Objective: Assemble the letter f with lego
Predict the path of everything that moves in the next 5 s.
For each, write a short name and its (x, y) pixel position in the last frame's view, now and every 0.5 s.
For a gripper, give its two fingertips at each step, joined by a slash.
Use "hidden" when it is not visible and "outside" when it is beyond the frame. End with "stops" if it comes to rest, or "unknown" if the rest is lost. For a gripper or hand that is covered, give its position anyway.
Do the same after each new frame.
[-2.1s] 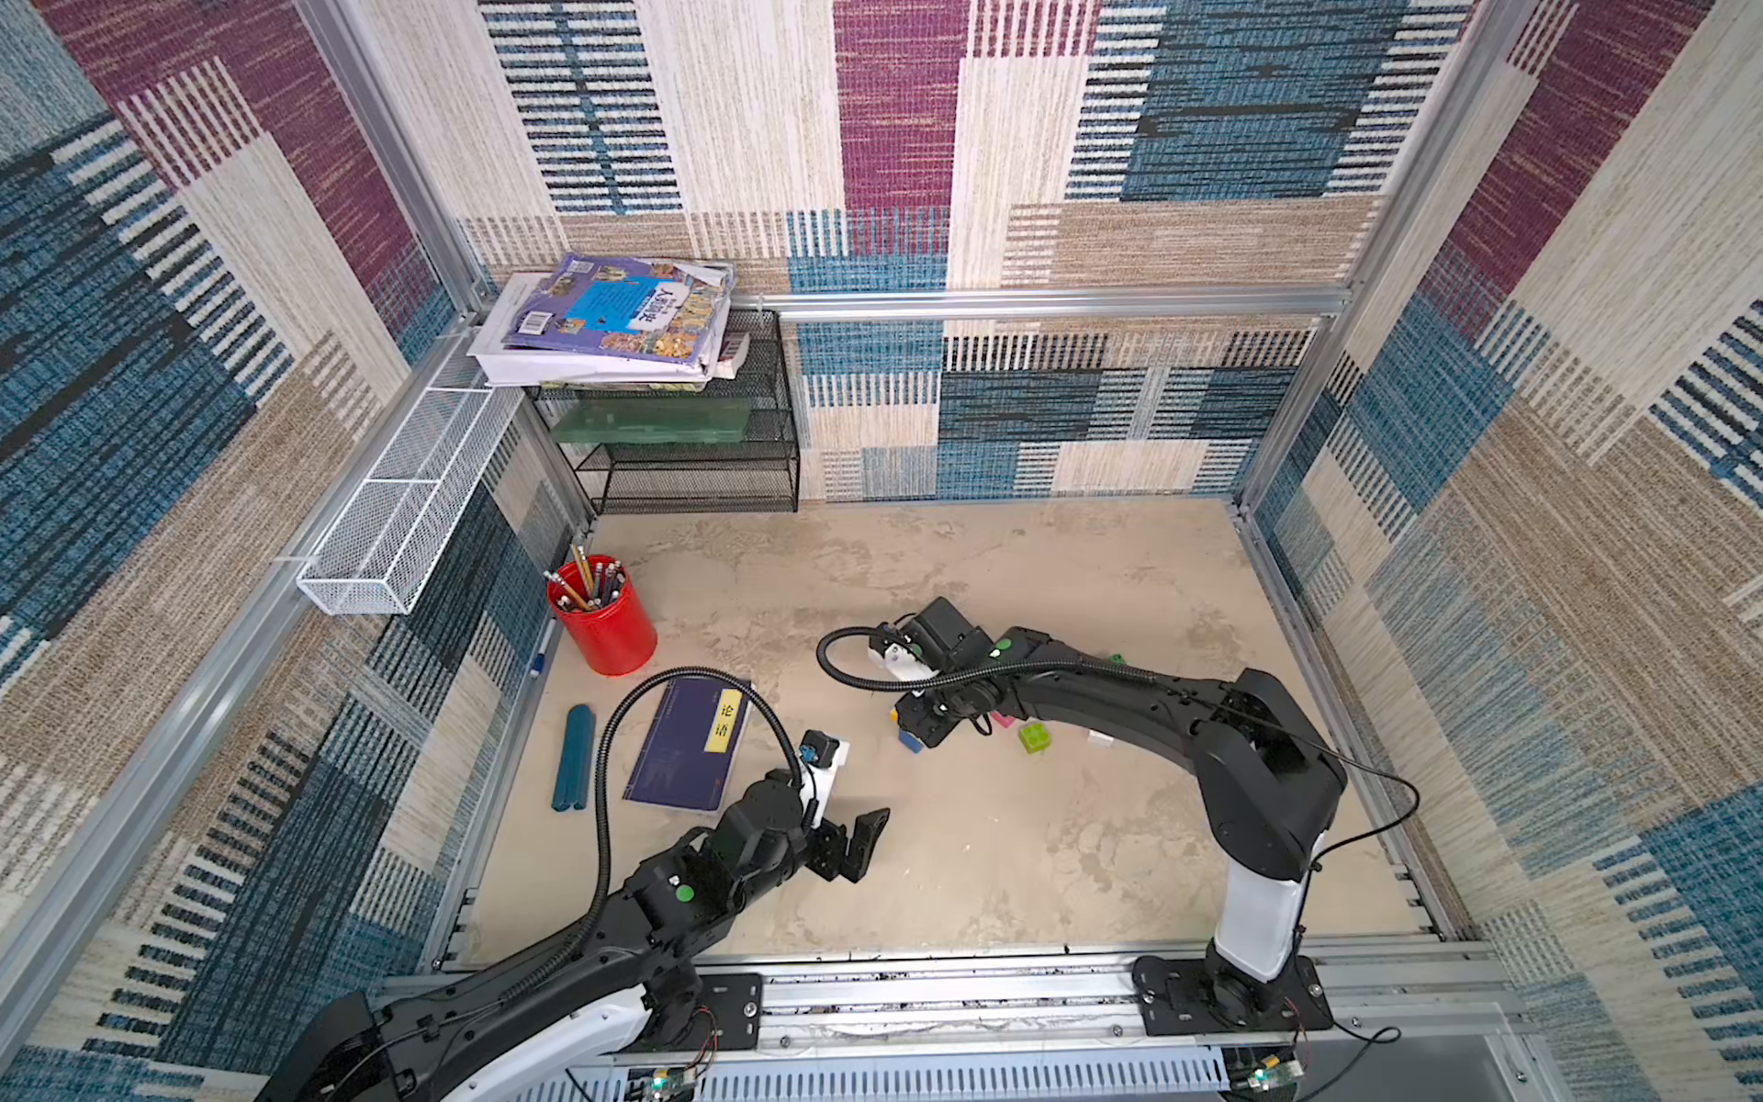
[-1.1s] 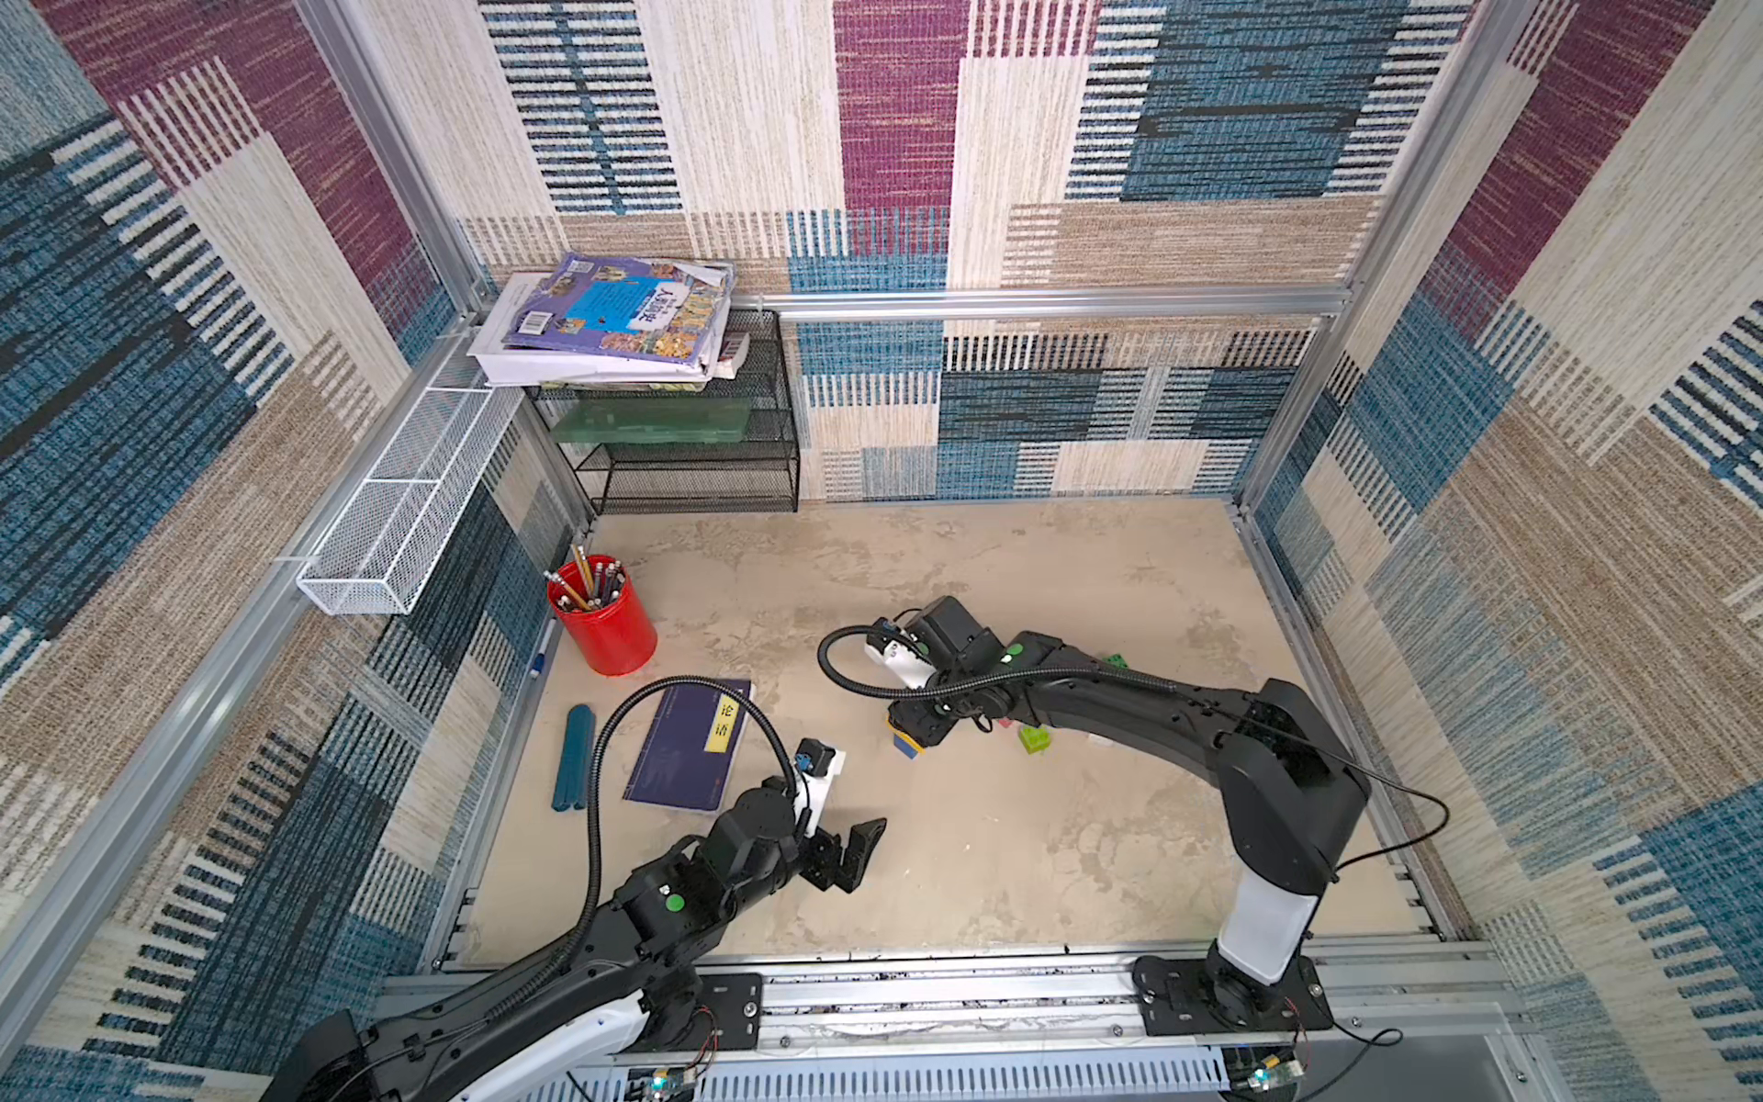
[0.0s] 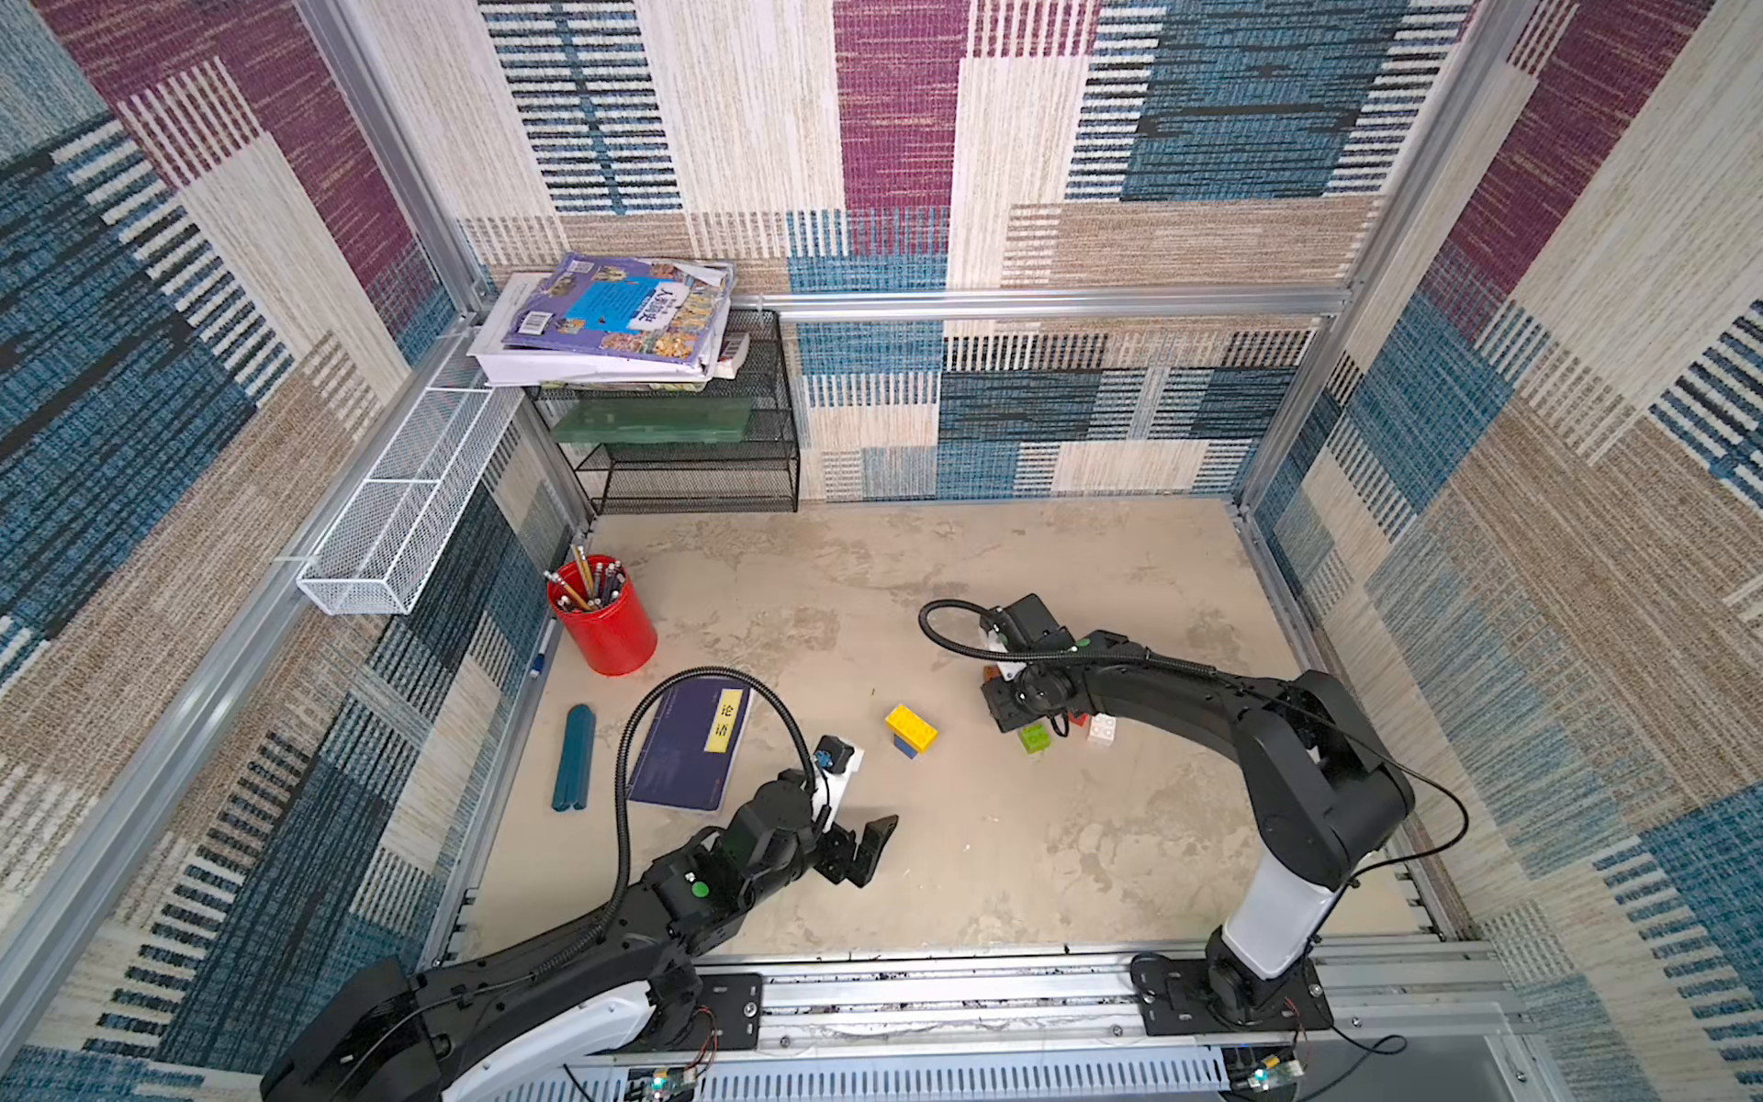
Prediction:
robot's right gripper: (991, 709)/(1023, 694) (992, 715)/(1016, 704) (982, 697)/(1003, 687) (931, 688)/(950, 674) (908, 715)/(925, 699) (902, 721)/(919, 705) (903, 727)/(919, 711) (892, 724)/(909, 708) (900, 728)/(922, 707) (900, 689)/(932, 662) (963, 678)/(999, 662)

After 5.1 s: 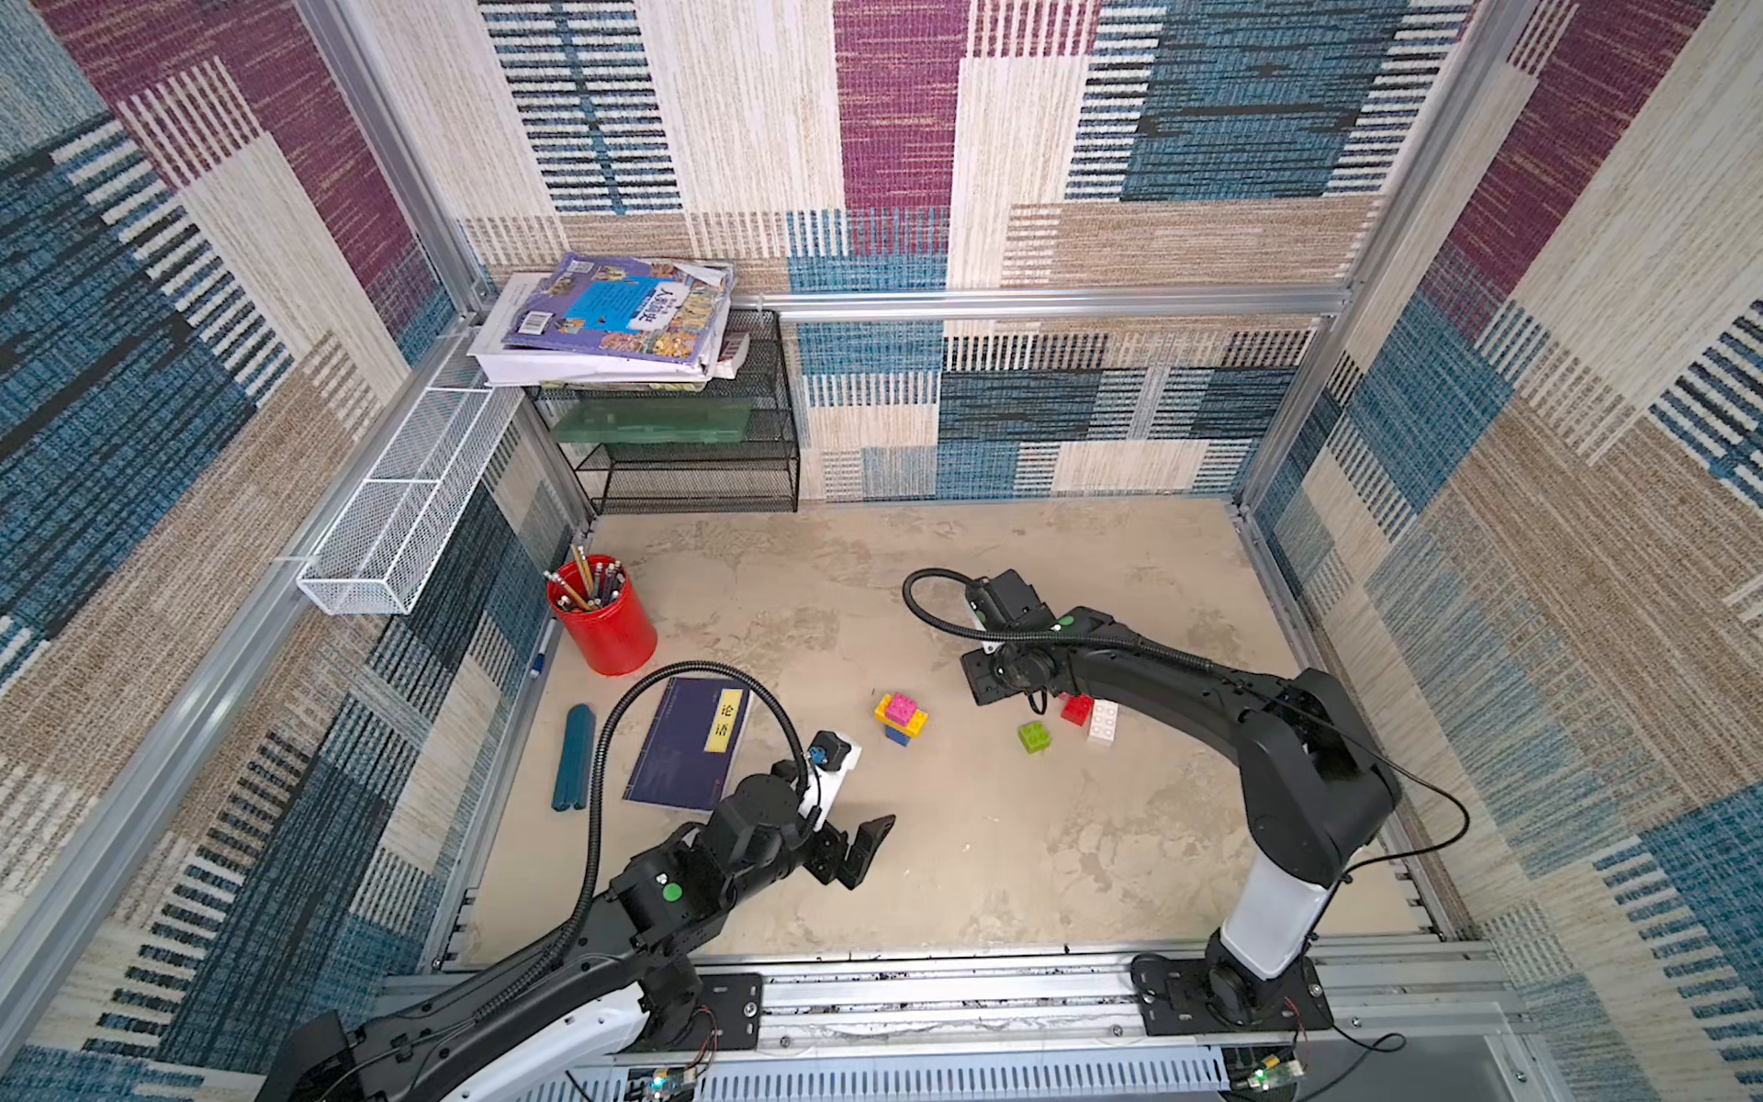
robot's left gripper: (833, 772)/(892, 820) (828, 771)/(887, 819) (824, 772)/(885, 819) (823, 771)/(884, 818) (816, 770)/(879, 815) (798, 765)/(863, 807) stops
robot's right gripper: (971, 679)/(1008, 666) (984, 679)/(1017, 671) (979, 675)/(1008, 668) (981, 677)/(1004, 671) (970, 663)/(991, 655) (918, 655)/(937, 641) (892, 687)/(908, 670) (886, 700)/(901, 681) (889, 705)/(903, 687) (889, 709)/(902, 690) (877, 698)/(891, 680)

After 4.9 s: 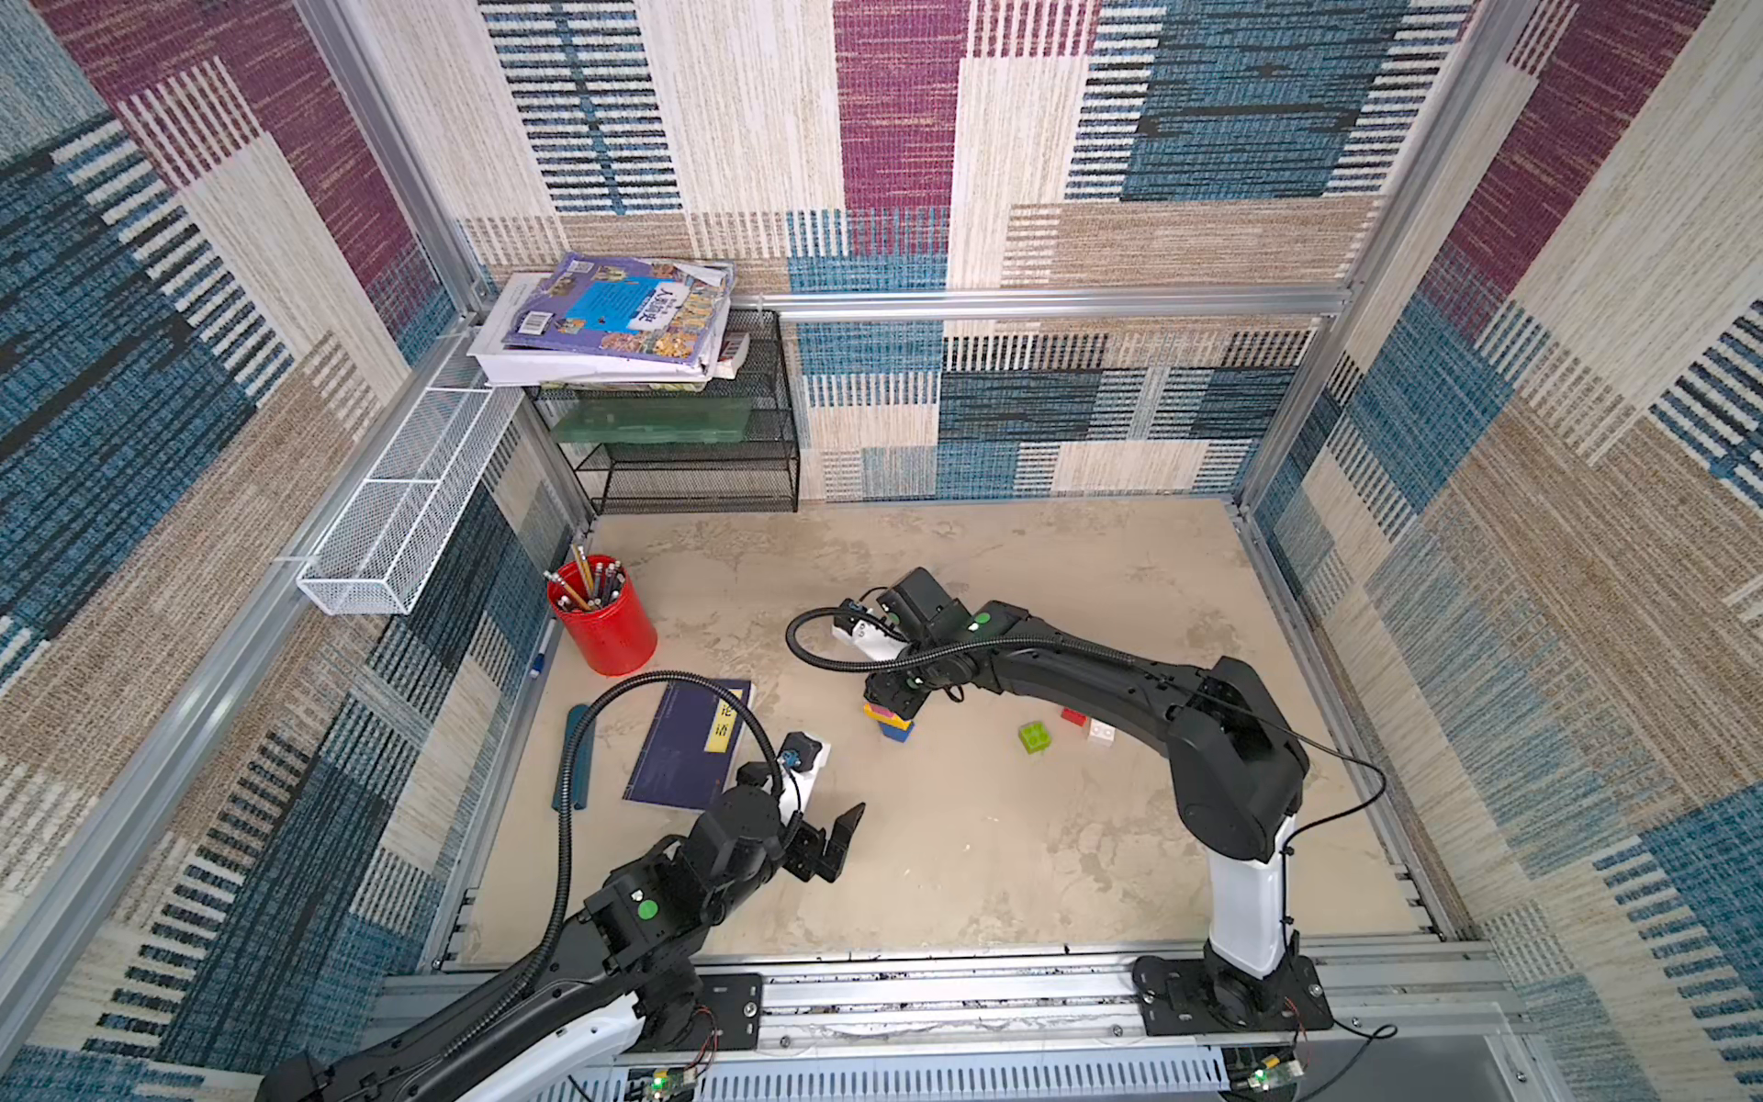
blue square brick: (895, 727) (948, 736) (942, 720) stops
yellow long brick: (887, 714) (942, 716) (944, 704) stops
pink square brick: (887, 703) (939, 705) hidden hidden hidden hidden hidden hidden (953, 692) stops
robot's right gripper: (876, 704)/(890, 686) (917, 695)/(932, 679) (924, 676)/(942, 661) (930, 676)/(949, 662) (938, 679)/(956, 666) (941, 682)/(959, 669) (939, 686)/(963, 670) (953, 659)/(985, 640) (1013, 635)/(1053, 623) (1016, 651)/(1057, 638) (1014, 669)/(1052, 655)

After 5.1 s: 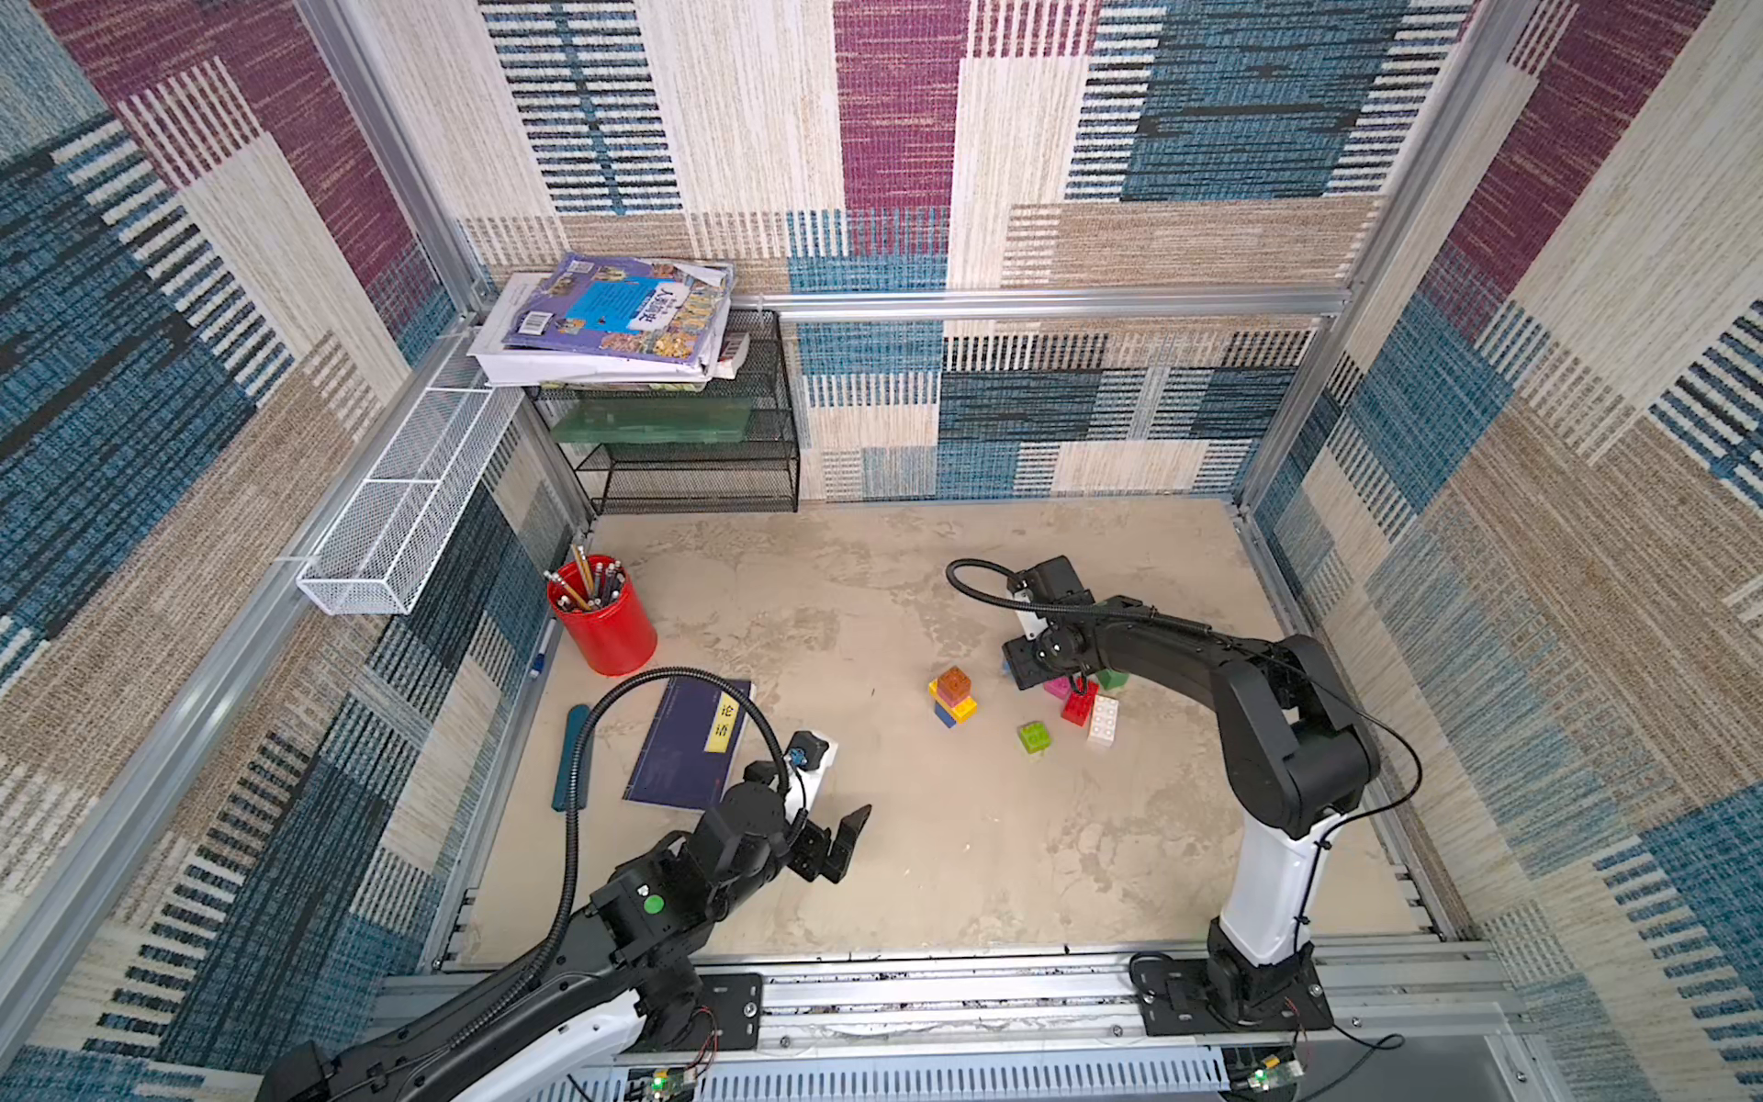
light blue long brick: hidden (1027, 667) (1027, 667) (1026, 665) (1021, 657) (1011, 647) (989, 650) (966, 677) stops
robot's right gripper: (1013, 668)/(1050, 654) (1009, 659)/(1045, 644) (1003, 650)/(1033, 637) (1001, 648)/(1026, 637) (1003, 649)/(1021, 641) (989, 627)/(1007, 619) (963, 634)/(982, 623) (941, 665)/(960, 652) stops

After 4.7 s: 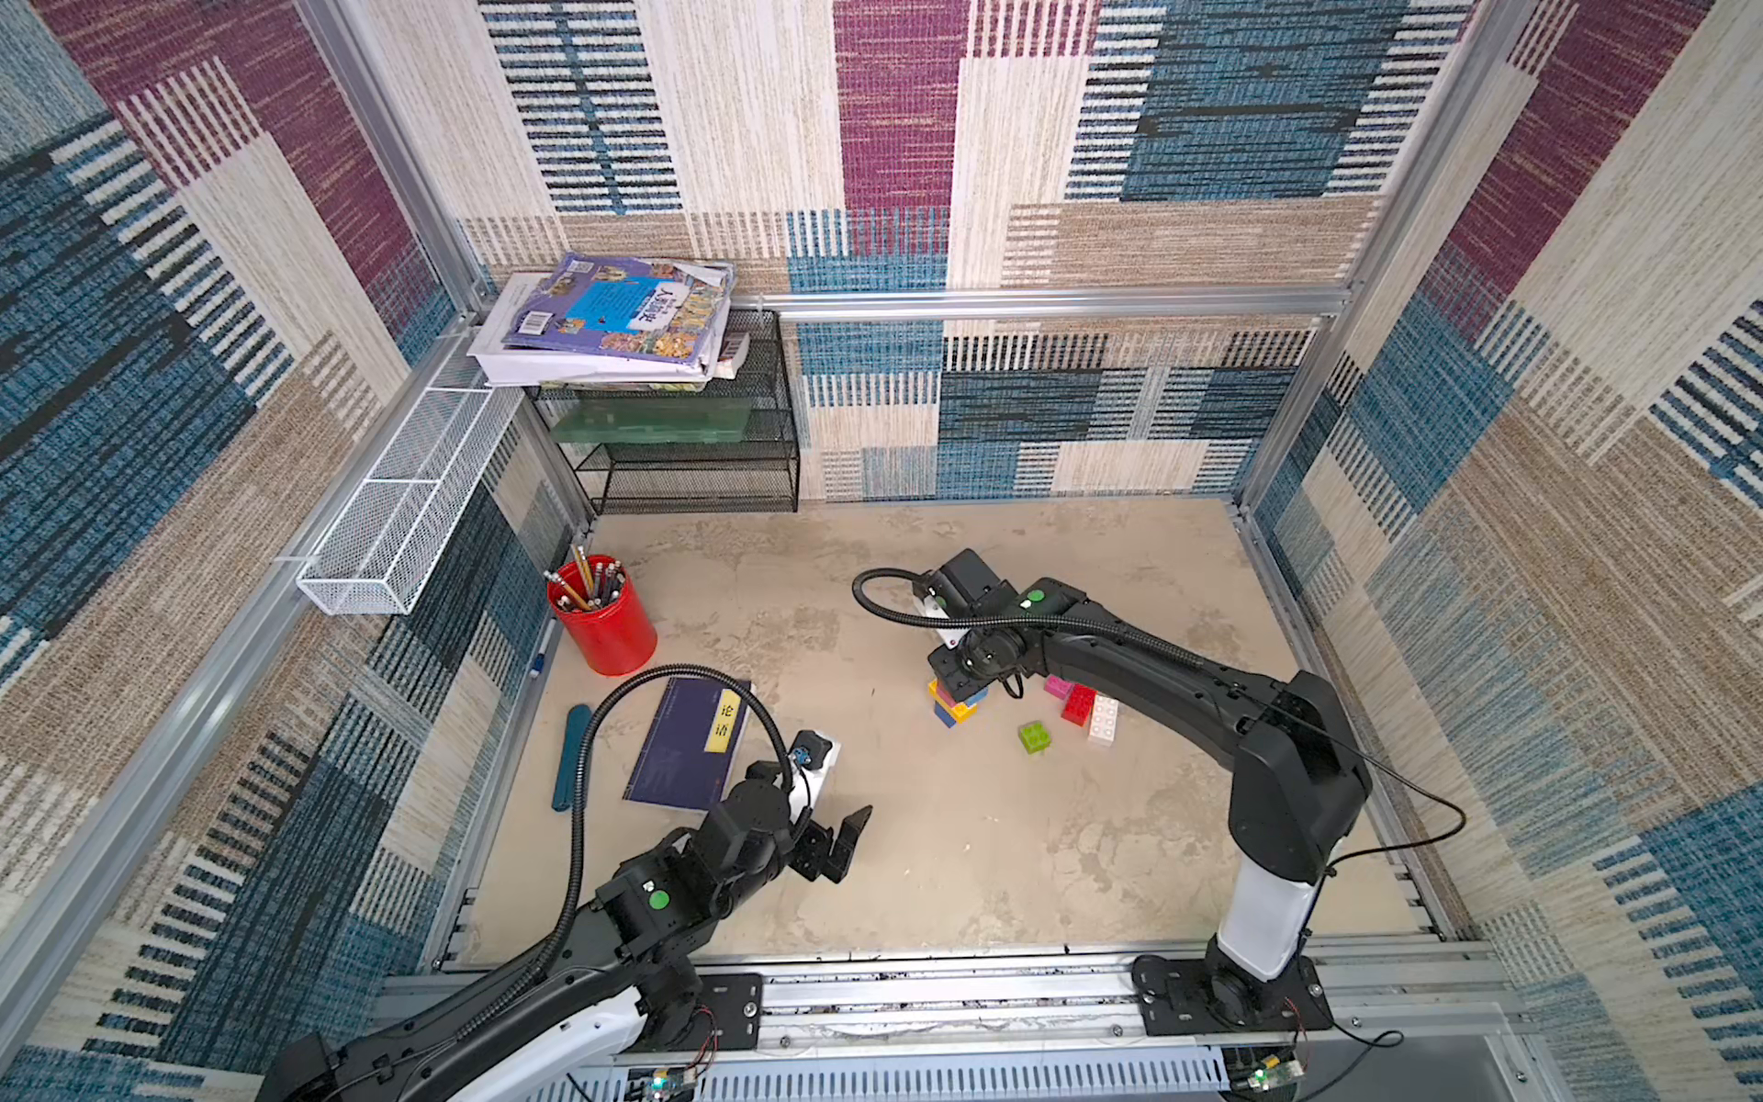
blue square brick: (948, 714) (948, 714) (948, 714) (950, 714) (950, 716) (950, 716) (948, 716) (946, 715) (942, 709) (926, 692) (920, 686)
yellow long brick: (953, 700) (952, 700) (951, 700) (953, 700) (953, 703) (953, 703) (953, 701) (951, 698) (945, 694) (928, 678) (923, 672)
pink square brick: (953, 692) (952, 692) (951, 692) (953, 692) (953, 694) (953, 694) (953, 692) (951, 690) hidden hidden (926, 664)

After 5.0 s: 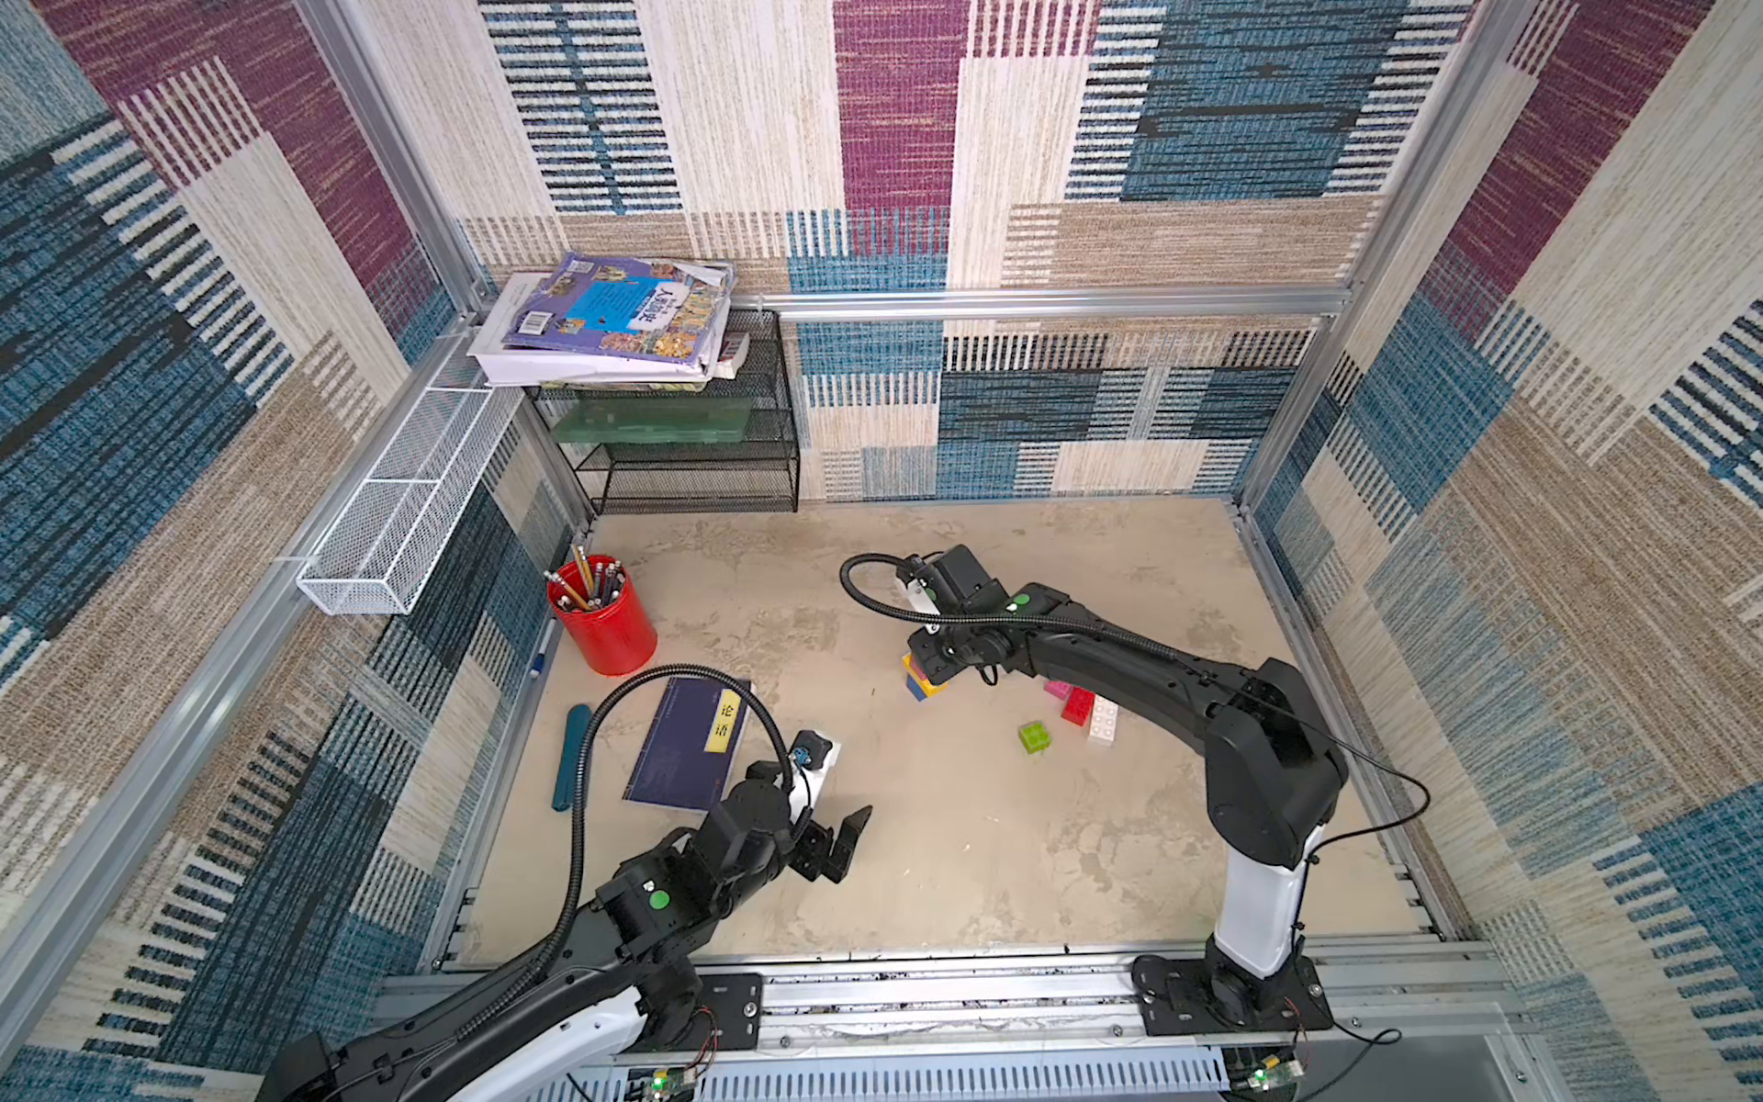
blue square brick: (920, 686) (937, 694) (912, 688) (887, 682) (875, 683) (868, 687) stops
yellow long brick: (923, 672) (948, 680) (926, 675) (905, 670) (894, 672) (887, 676) stops
brown square brick: hidden (956, 664) (940, 661) (923, 659) (913, 661) (907, 665) (909, 672) stops

